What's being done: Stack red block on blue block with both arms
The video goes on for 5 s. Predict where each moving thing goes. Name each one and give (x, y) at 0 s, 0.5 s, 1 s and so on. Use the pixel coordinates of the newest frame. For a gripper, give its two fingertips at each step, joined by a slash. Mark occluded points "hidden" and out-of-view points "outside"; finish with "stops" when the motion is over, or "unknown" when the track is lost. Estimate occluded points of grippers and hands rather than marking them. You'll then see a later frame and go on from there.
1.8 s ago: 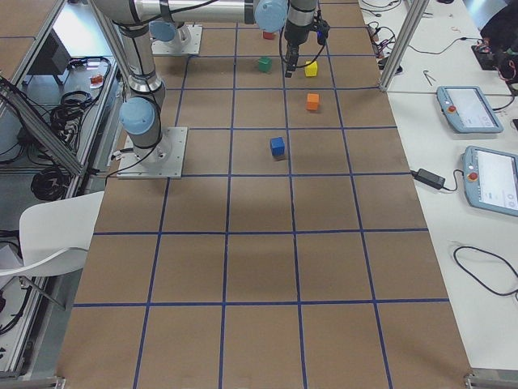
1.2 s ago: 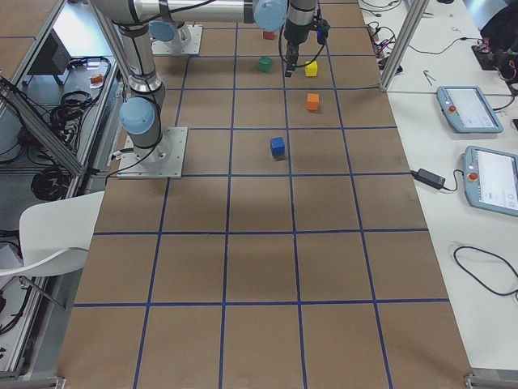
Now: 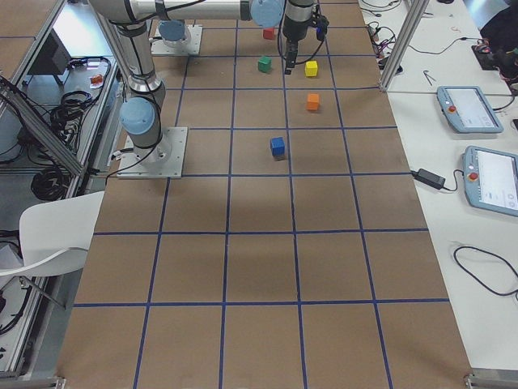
red block: (269, 33) (269, 33) (269, 33) (272, 32) (275, 30) (279, 36) (284, 54) (286, 70) (286, 80) stops
robot's left gripper: outside/(280, 3) (279, 10)/(275, 19) (277, 21)/(272, 30) (273, 26)/(269, 35) (274, 29)/(272, 34) (288, 24)/(287, 30) (289, 48)/(289, 55) (288, 70)/(288, 77) (288, 78)/(288, 85) (296, 63)/(295, 75) (301, 17)/(300, 28)
robot's right gripper: (288, 57)/(287, 73) (289, 57)/(288, 73) (289, 57)/(289, 73) (289, 57)/(289, 73) (289, 57)/(289, 73) (289, 57)/(289, 73) (290, 60)/(289, 77) (291, 63)/(289, 80) (291, 63)/(289, 80) (287, 70)/(284, 87) (289, 68)/(287, 85)

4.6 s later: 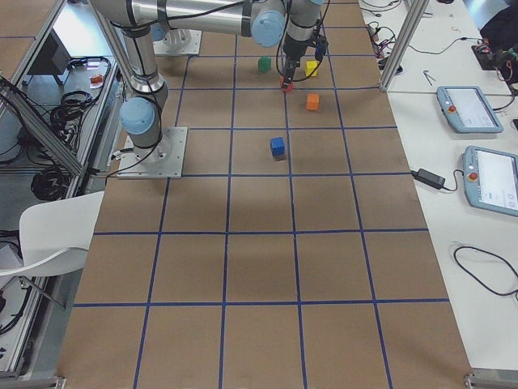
red block: (287, 83) (287, 83) (287, 83) (287, 83) (287, 83) (287, 83) (287, 82) (287, 81) (288, 79) (289, 90) (290, 104)
robot's left gripper: (300, 53)/(299, 65) (299, 6)/(297, 17) outside stops
robot's right gripper: (287, 70)/(284, 87) (291, 66)/(290, 83) (295, 65)/(298, 80) (292, 63)/(296, 77) (292, 67)/(295, 80) (291, 72)/(294, 85) (286, 74)/(289, 87) (283, 77)/(286, 90) (285, 78)/(287, 86) (293, 71)/(294, 79) (294, 84)/(295, 94)

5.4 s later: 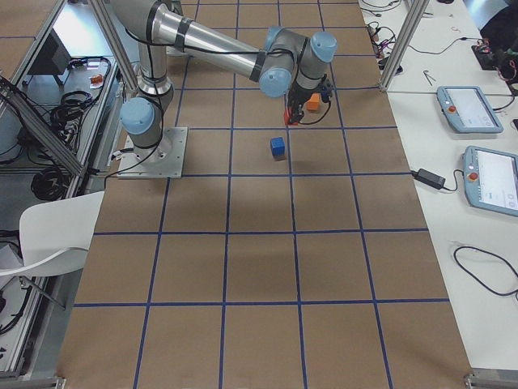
red block: (291, 117) (286, 124) (281, 132) (278, 136) stops
robot's right gripper: (288, 113)/(289, 124) (283, 129)/(286, 139) (278, 132)/(281, 142) (277, 133)/(280, 144) (276, 134)/(279, 144) (274, 135)/(277, 145) (274, 134)/(277, 146) (275, 129)/(280, 147) (283, 119)/(288, 136) (289, 89)/(293, 107) (288, 76)/(290, 93)

